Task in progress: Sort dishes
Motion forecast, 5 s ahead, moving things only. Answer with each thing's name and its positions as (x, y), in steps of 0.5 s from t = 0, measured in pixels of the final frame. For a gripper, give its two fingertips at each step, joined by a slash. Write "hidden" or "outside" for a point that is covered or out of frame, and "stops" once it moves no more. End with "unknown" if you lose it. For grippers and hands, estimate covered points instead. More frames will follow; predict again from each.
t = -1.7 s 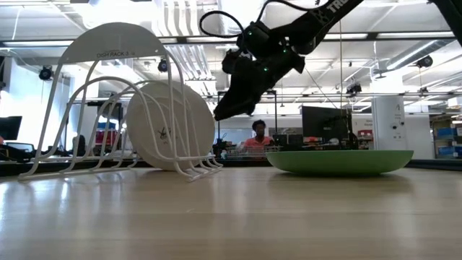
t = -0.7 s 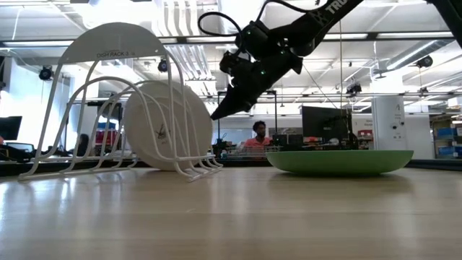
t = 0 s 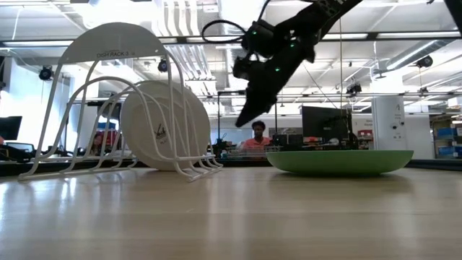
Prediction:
robot's left gripper: outside outside outside (281, 47)/(298, 44) (304, 77)/(305, 77) (309, 126)/(309, 126) (308, 145)/(308, 145) (307, 149)/(307, 149) (307, 149)/(307, 149) (300, 157)/(300, 157) (298, 159)/(298, 159)
robot's right gripper: (238, 124)/(238, 124) (296, 111)/(296, 111) (333, 107)/(333, 107) (341, 114)/(341, 114) (356, 136)/(356, 136) (359, 139)/(359, 139) (370, 148)/(376, 148) (359, 147)/(367, 149) (365, 153)/(374, 155) (359, 153)/(366, 155) (353, 149)/(358, 151)

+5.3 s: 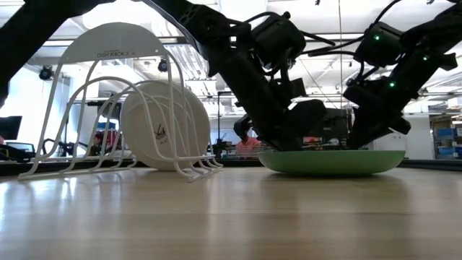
robot's left gripper: (298, 159)/(298, 159) (297, 159)/(297, 159) (296, 159)/(296, 159) (296, 160)/(296, 160) (298, 169)/(298, 169) (302, 167)/(302, 167) (303, 164)/(303, 164) (306, 141)/(306, 141) (279, 133)/(279, 133) (258, 145)/(260, 145) (257, 146)/(266, 146)
robot's right gripper: (348, 145)/(352, 147) (346, 144)/(349, 145) (348, 147)/(355, 150) (339, 154)/(347, 157) (340, 156)/(344, 157) (341, 154)/(341, 154) (342, 148)/(342, 148) (342, 147)/(342, 147) (344, 149)/(344, 149) (349, 152)/(353, 155) (349, 151)/(354, 156)

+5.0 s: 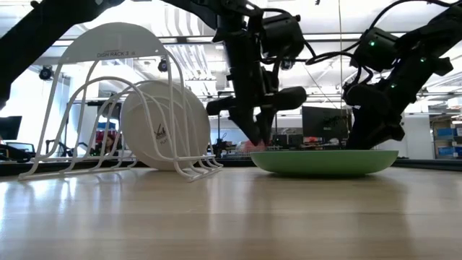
large green plate: (324, 162) (324, 162) (325, 162) (326, 162) (331, 162) (337, 162) (342, 162) (344, 159) (343, 159) (343, 161) (346, 162)
white plate with striped rim: hidden hidden hidden hidden (337, 157) (344, 156) (348, 153) (349, 145) (347, 140) (339, 139) (330, 139)
robot's left gripper: (257, 146)/(266, 146) (259, 146)/(269, 146) (262, 150)/(273, 149) (264, 152)/(275, 151) (271, 159)/(282, 158) (281, 154)/(292, 153) (288, 149)/(299, 147) (291, 143)/(301, 141) (293, 126)/(303, 125) (292, 126)/(299, 125) (293, 122)/(294, 122)
robot's right gripper: (349, 151)/(354, 156) (349, 150)/(355, 155) (348, 151)/(354, 155) (348, 151)/(354, 155) (348, 152)/(355, 157) (348, 156)/(355, 161) (347, 155)/(354, 160) (344, 153)/(351, 158) (340, 150)/(347, 155) (337, 147)/(344, 153) (334, 144)/(340, 150)

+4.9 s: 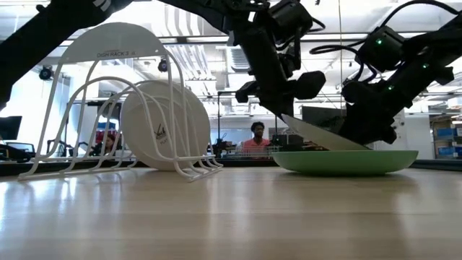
large green plate: (345, 162) (349, 162) (353, 162) (357, 162) (357, 162) (357, 162) (351, 162) (342, 162) stops
robot's left gripper: (293, 122)/(294, 122) (293, 123)/(294, 123) (292, 122)/(292, 122) (295, 121)/(295, 121) (304, 126)/(304, 126) (307, 137)/(307, 137) (287, 143)/(287, 143) (282, 144)/(284, 143) (272, 144)/(285, 143) (272, 149)/(285, 148) (272, 149)/(286, 148)
robot's right gripper: (334, 145)/(340, 150) (330, 129)/(336, 135) (350, 124)/(356, 126) (357, 130)/(363, 133) (370, 143)/(375, 146) (385, 159)/(385, 159) (370, 166)/(370, 166) (364, 169)/(364, 169) (363, 168)/(363, 168) stops

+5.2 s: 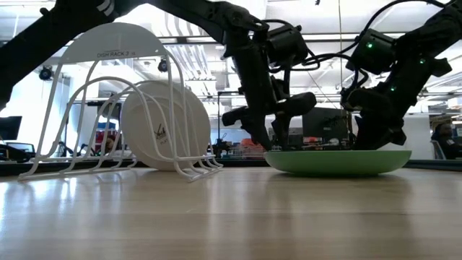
large green plate: (338, 162) (338, 162) (338, 162) (337, 162) (336, 162) (336, 162) (336, 162) (336, 162) (340, 162) (353, 162) (356, 161)
white plate with striped rim: hidden hidden (324, 150) (321, 141) (319, 141) (318, 141) (319, 141) (320, 141) (320, 142) hidden hidden
robot's left gripper: (272, 155)/(286, 155) (277, 154)/(291, 153) (283, 142)/(296, 141) (292, 120)/(304, 118) (288, 126)/(299, 125) (289, 125)/(290, 125) (289, 125)/(289, 125) (293, 126)/(294, 126) (288, 136)/(298, 134) (300, 155)/(310, 152) (300, 152)/(307, 151)
robot's right gripper: (359, 167)/(359, 167) (358, 167)/(358, 167) (356, 166)/(356, 166) (347, 161)/(347, 161) (345, 161)/(345, 161) (344, 161)/(344, 161) (343, 155)/(343, 155) (343, 158)/(343, 158) (342, 158)/(342, 158) (346, 161)/(346, 161) (340, 155)/(340, 155)

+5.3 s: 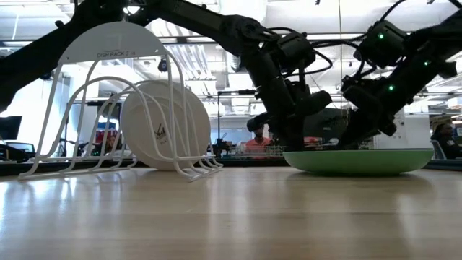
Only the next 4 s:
robot's left gripper: (303, 152)/(303, 151) (295, 149)/(295, 149) (285, 152)/(286, 152) (296, 154)/(296, 154) (297, 141)/(297, 141) (285, 144)/(291, 144) (284, 150)/(298, 149) (291, 156)/(304, 155) (298, 151)/(306, 150)
robot's right gripper: (339, 147)/(339, 147) (371, 133)/(371, 133) (391, 152)/(391, 152) (378, 165)/(378, 165) (369, 165)/(369, 165) (364, 165)/(364, 165) stops

